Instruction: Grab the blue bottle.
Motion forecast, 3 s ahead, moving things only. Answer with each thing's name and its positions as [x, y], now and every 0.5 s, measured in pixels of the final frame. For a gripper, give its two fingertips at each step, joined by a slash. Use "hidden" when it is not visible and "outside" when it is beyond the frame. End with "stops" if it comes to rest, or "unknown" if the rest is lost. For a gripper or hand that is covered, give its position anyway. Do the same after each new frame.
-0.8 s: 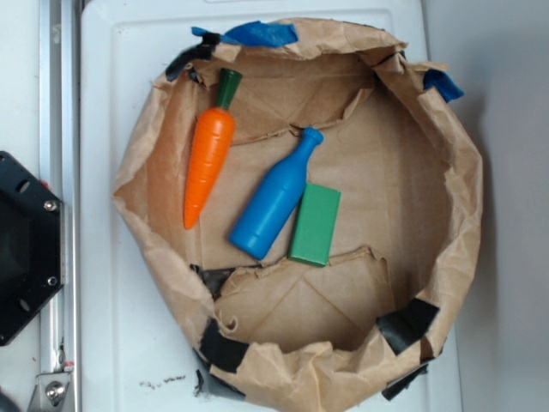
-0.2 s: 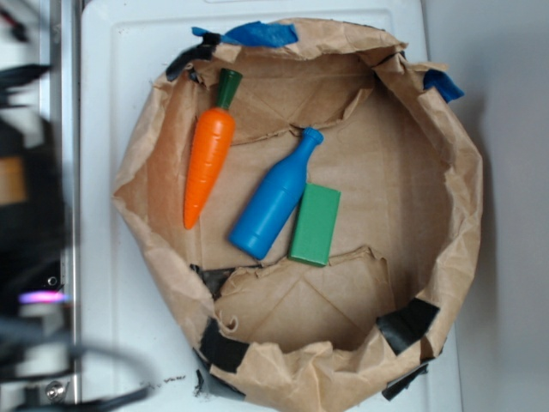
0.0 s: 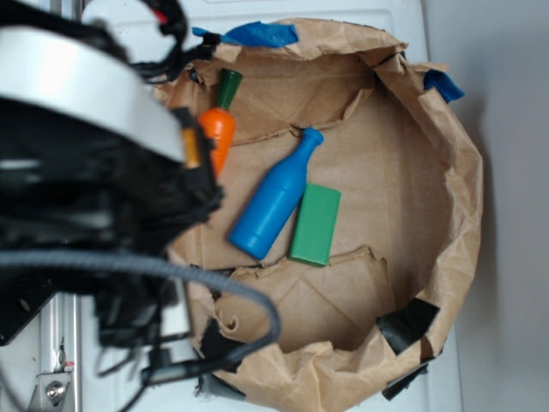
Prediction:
blue bottle: [273, 199] [273, 199] [268, 198] [255, 195] [245, 197] [240, 195] [248, 179]
orange toy carrot: [209, 150] [209, 150] [205, 149] [196, 146] [190, 152] [191, 159] [209, 155]
robot's right gripper: [151, 166]/[167, 286] [224, 151]/[259, 236] [246, 149]/[285, 218] [247, 149]/[281, 214] [246, 165]/[271, 222] [239, 162]/[258, 217] [269, 130]/[275, 207]

